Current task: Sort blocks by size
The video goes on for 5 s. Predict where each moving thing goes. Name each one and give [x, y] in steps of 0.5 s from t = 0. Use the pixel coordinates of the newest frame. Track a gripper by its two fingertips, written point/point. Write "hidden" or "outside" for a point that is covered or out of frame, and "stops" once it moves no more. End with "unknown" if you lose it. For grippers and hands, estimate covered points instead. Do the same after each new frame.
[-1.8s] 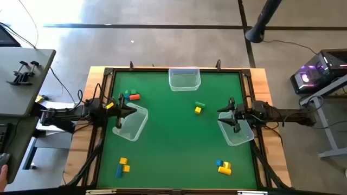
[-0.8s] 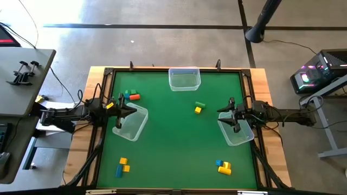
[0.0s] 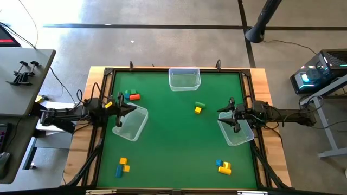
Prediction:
robot's left gripper: [137, 108]/[137, 108] [134, 104]/[134, 104] [143, 98]/[143, 98] [157, 83]/[157, 83] [168, 91]/[168, 91] [147, 85]/[147, 85] [134, 83]/[137, 86] [131, 89]/[136, 93] [134, 90]/[138, 94] [135, 90]/[137, 93] [129, 87]/[131, 93]

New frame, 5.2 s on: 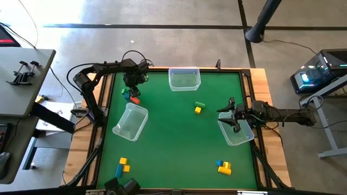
green cube: hidden hidden hidden hidden [179, 66] [179, 70] [178, 75] [178, 79] stops
robot's left gripper: [129, 87]/[131, 93] [129, 90]/[130, 94] [132, 79]/[133, 82] [167, 63]/[169, 66] [179, 66]/[180, 69] [178, 70]/[179, 74] [177, 72]/[178, 75] [175, 68]/[177, 74] [177, 74]/[178, 79] [163, 94]/[163, 99] [157, 98]/[157, 103]
robot's right gripper: [218, 119]/[217, 112] [218, 119]/[217, 112] [218, 119]/[217, 112] [218, 119]/[217, 112] [218, 119]/[217, 112] [218, 119]/[217, 112] [218, 119]/[217, 112] [218, 119]/[217, 112] [218, 119]/[217, 112] [219, 118]/[217, 111] [218, 110]/[217, 103]

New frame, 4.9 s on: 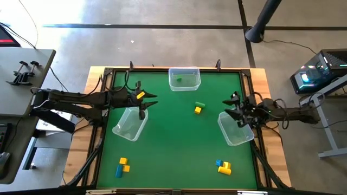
green cylinder: [200, 105] [200, 105] [200, 105] hidden hidden hidden hidden hidden [234, 126] hidden hidden
robot's left gripper: [157, 97]/[158, 101] [154, 106]/[155, 111] [153, 108]/[153, 113] [153, 109]/[153, 113] [154, 109]/[154, 113] [154, 109]/[154, 113] [154, 109]/[154, 113] [153, 110]/[153, 115] [153, 110]/[153, 115] [154, 110]/[154, 115] [157, 115]/[157, 120]
robot's right gripper: [223, 110]/[221, 102] [207, 101]/[209, 96] [199, 103]/[202, 97] [202, 108]/[203, 101] [202, 109]/[203, 102] [202, 107]/[203, 103] [212, 115]/[214, 111] [236, 135]/[240, 132] [228, 127]/[235, 123] [211, 126]/[216, 120] [205, 144]/[207, 137]

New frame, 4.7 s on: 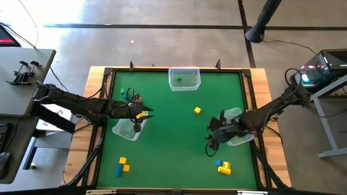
blue cube: [219, 163] hidden hidden hidden hidden hidden hidden [184, 133] [182, 129] [181, 132] [182, 132]
robot's left gripper: [154, 111]/[154, 116] [163, 119]/[163, 124] [168, 124]/[168, 129] [168, 125]/[168, 129] [168, 125]/[167, 129] [168, 125]/[168, 129] [167, 125]/[167, 129] [169, 125]/[169, 129] [170, 126]/[170, 131] [173, 130]/[172, 139] [187, 130]/[186, 138]
robot's right gripper: [204, 137]/[206, 130] [202, 146]/[202, 138] [212, 156]/[213, 149] [215, 163]/[218, 155] [216, 165]/[220, 155] [219, 167]/[223, 157] [218, 162]/[219, 157] [190, 146]/[190, 142] [179, 131]/[179, 126] [180, 137]/[179, 131] [180, 136]/[178, 131]

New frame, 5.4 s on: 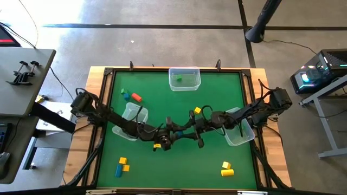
blue cube: [180, 133] [179, 130] [179, 126] [182, 126] [185, 128] [183, 128] [175, 127] [168, 127] [141, 121] [132, 118] hidden
robot's left gripper: [186, 130]/[186, 135] [184, 126]/[183, 130] [183, 123]/[183, 130] [183, 127]/[181, 134] [184, 129]/[181, 134] [184, 130]/[183, 133] [183, 133]/[183, 133] [177, 132]/[177, 132] [143, 122]/[143, 122] [130, 118]/[130, 118] [133, 117]/[133, 117]
robot's right gripper: [180, 136]/[178, 130] [178, 130]/[177, 125] [178, 126]/[178, 121] [182, 131]/[181, 127] [182, 132]/[181, 128] [182, 132]/[181, 128] [182, 134]/[181, 129] [179, 126]/[178, 118] [178, 128]/[178, 119] [186, 129]/[187, 120] [187, 130]/[188, 120]

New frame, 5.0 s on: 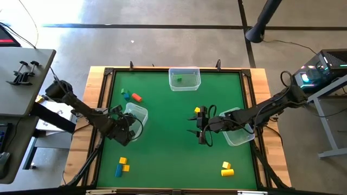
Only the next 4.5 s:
robot's left gripper: [133, 117]/[133, 117] [132, 116]/[133, 120] [141, 120]/[142, 123] [139, 159]/[139, 159] [117, 175]/[118, 176] [115, 173]/[122, 176] [116, 174]/[122, 177] [117, 174]/[121, 177] [111, 175]/[117, 179] [111, 166]/[119, 170]
robot's right gripper: [187, 130]/[188, 120] [187, 130]/[188, 120] [186, 130]/[186, 121] [184, 127]/[185, 117] [182, 127]/[180, 118] [183, 129]/[181, 120] stops

